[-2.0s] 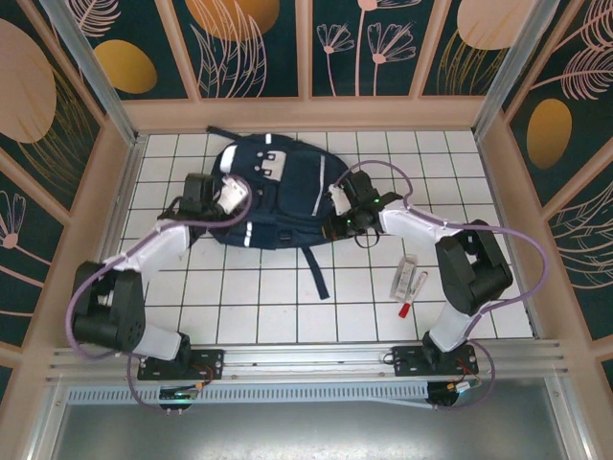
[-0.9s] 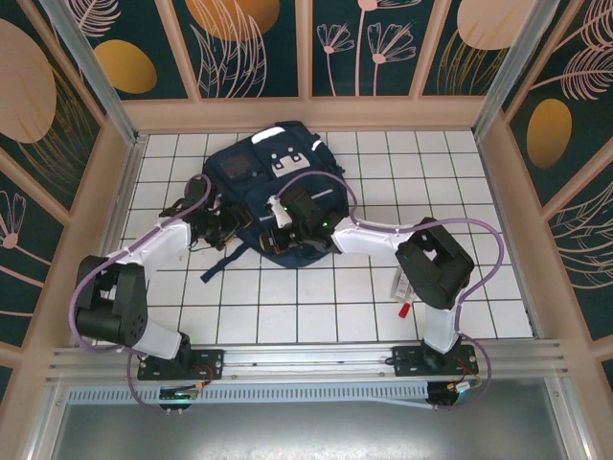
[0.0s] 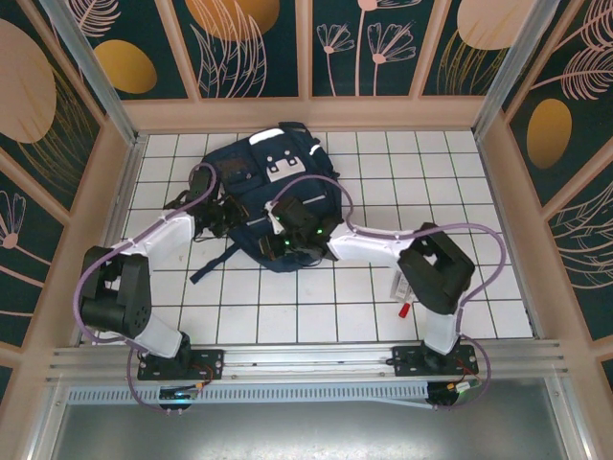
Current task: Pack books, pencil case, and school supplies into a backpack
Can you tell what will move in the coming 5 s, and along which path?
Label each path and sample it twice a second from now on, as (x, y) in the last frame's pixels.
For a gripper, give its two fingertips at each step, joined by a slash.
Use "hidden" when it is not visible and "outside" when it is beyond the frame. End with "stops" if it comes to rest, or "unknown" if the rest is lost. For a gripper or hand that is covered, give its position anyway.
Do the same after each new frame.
left gripper: (247, 215)/(237, 228) (235, 199)/(231, 211) (217, 197)/(214, 207) (226, 228)/(205, 253) (219, 226)/(210, 243) (213, 216)/(206, 230) (206, 205)/(202, 217) (228, 202)/(225, 213) (291, 210)/(286, 225) (317, 208)/(311, 223) (317, 199)/(312, 213)
right gripper: (261, 240)/(266, 255) (308, 235)/(312, 249) (258, 238)/(264, 252) (242, 239)/(249, 254) (245, 240)/(251, 255) (275, 226)/(279, 240) (305, 212)/(308, 225) (328, 205)/(330, 216) (340, 206)/(342, 219) (337, 214)/(340, 227) (325, 226)/(329, 241)

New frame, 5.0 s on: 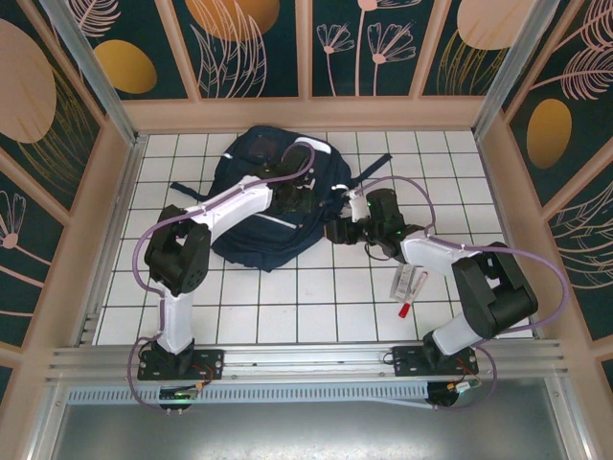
navy blue backpack: (276, 196) (276, 196) (276, 196) (276, 196) (275, 204) (275, 212) (275, 215) (275, 215) (274, 215) (269, 213) (265, 212)
left gripper: (317, 199)/(312, 213) (321, 201)/(315, 213) (315, 193)/(310, 204) (312, 191)/(307, 202) (305, 188)/(300, 200) (298, 185)/(292, 197) (282, 226)/(273, 241) (285, 241)/(278, 256) (286, 237)/(287, 257) (289, 243)/(288, 257) (285, 237)/(282, 251)
right gripper: (325, 226)/(329, 241) (329, 222)/(321, 235) (316, 224)/(311, 241) (308, 210)/(304, 228) (304, 228)/(301, 246) (300, 247)/(298, 265) (299, 230)/(298, 251) (291, 232)/(291, 246) (290, 231)/(292, 242) (286, 227)/(286, 235) (284, 227)/(284, 235)

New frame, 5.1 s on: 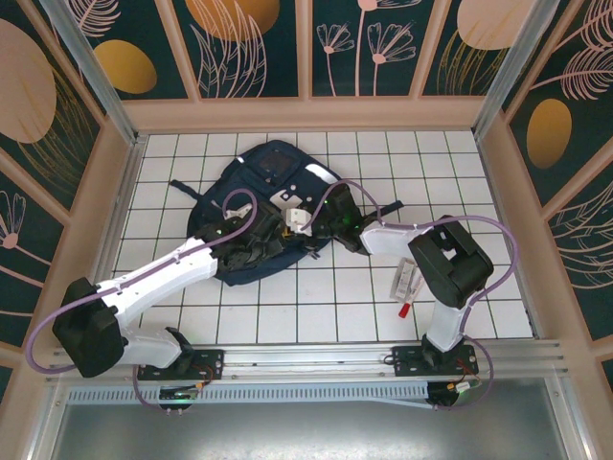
navy blue backpack: (264, 212) (263, 212) (262, 212) (264, 211) (276, 209) (294, 205) (305, 203) (317, 199) stops
left gripper: (284, 235)/(281, 249) (281, 229)/(278, 245) (286, 224)/(282, 241) (280, 228)/(276, 246) (274, 232)/(270, 253) (273, 237)/(268, 260) (272, 235)/(266, 257) (265, 231)/(260, 250) (277, 235)/(274, 250) (289, 239)/(287, 249) (292, 238)/(292, 248)
right gripper: (284, 227)/(284, 235) (280, 228)/(280, 235) (281, 230)/(282, 238) (281, 228)/(280, 237) (293, 228)/(292, 237) (302, 231)/(301, 240) (298, 234)/(299, 243) (316, 233)/(318, 241) (310, 236)/(311, 245) (304, 240)/(305, 249) (305, 234)/(307, 242)

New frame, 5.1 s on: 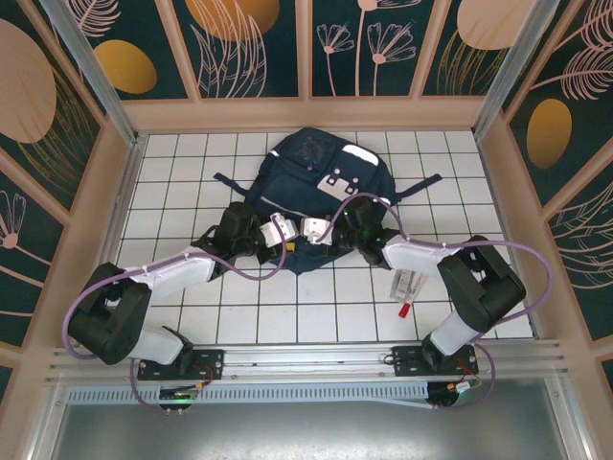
navy blue backpack: (318, 198) (319, 200) (320, 201) (320, 201) (320, 201) (321, 202) (323, 203) (325, 205) (327, 208) stops
left gripper: (292, 238)/(292, 248) (296, 236)/(295, 243) (297, 233)/(296, 240) (297, 234)/(296, 241) (300, 233)/(298, 242) (299, 230)/(298, 238) (289, 229)/(287, 238) (279, 228)/(277, 237) (282, 235)/(280, 244) (280, 234)/(278, 242) (273, 228)/(271, 235)
right gripper: (306, 232)/(307, 241) (308, 229)/(309, 238) (310, 227)/(310, 235) (311, 227)/(311, 234) (312, 227)/(312, 234) (312, 227)/(313, 235) (309, 228)/(311, 236) (306, 229)/(308, 238) (295, 235)/(296, 244) (287, 228)/(284, 246) (282, 212)/(272, 246)

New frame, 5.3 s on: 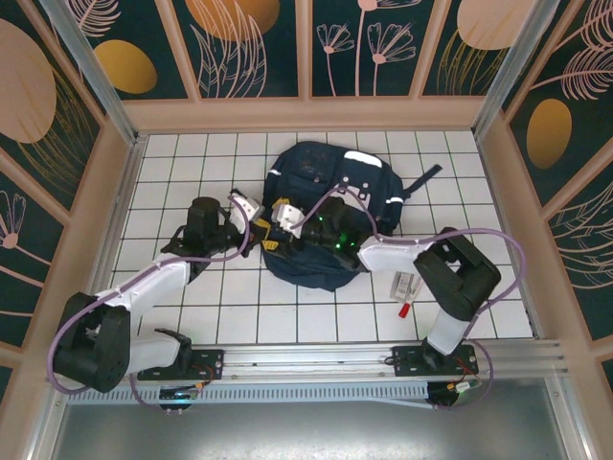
navy blue backpack: (330, 213) (330, 215) (329, 218) (328, 220) (328, 220) (328, 220) (326, 217) (325, 214) (324, 210) (320, 219) (318, 221)
left gripper: (269, 224)/(267, 231) (270, 218)/(273, 232) (272, 211)/(279, 234) (273, 204)/(284, 235) (292, 221)/(292, 247) (293, 225)/(289, 257) (294, 222)/(290, 249) (296, 218)/(293, 237) (298, 214)/(296, 224) (297, 209)/(294, 216) (298, 208)/(295, 215)
right gripper: (279, 202)/(264, 245) (301, 197)/(281, 240) (323, 191)/(298, 234) (346, 186)/(314, 228) (371, 193)/(365, 214) (378, 215)/(376, 229) (373, 218)/(377, 233) (365, 214)/(377, 233) (358, 211)/(377, 232) (385, 240)/(403, 254) (386, 260)/(412, 276)

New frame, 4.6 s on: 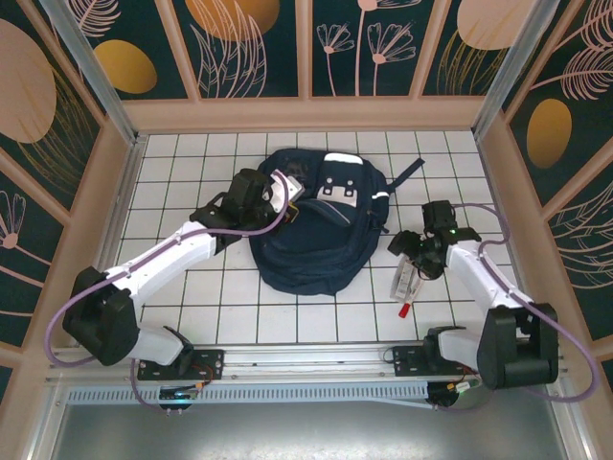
navy blue backpack: (319, 220) (318, 221) (318, 221) (316, 220) (305, 215) (301, 215) (305, 219) (300, 215) (298, 212) (296, 208) (296, 206)
clear plastic stationery case: (403, 278) (402, 278) (375, 271) (326, 250) (320, 219) (323, 215) (323, 220) (314, 215) (312, 209) (312, 204) (312, 201)
left gripper: (297, 208)/(294, 215) (298, 208)/(296, 215) (302, 207)/(299, 214) (304, 205)/(301, 213) (309, 212)/(305, 220) (318, 206)/(314, 214) (321, 207)/(317, 215) (319, 203)/(315, 211) (316, 199)/(313, 207) (313, 195)/(310, 204) (311, 194)/(308, 202)
right gripper: (390, 246)/(408, 259) (387, 262)/(411, 276) (368, 257)/(387, 271) (326, 230)/(341, 253) (322, 204)/(332, 225) (328, 201)/(337, 220) (329, 207)/(342, 227) (326, 205)/(333, 223) (353, 234)/(362, 252) (388, 272)/(401, 290) (404, 289)/(415, 303)

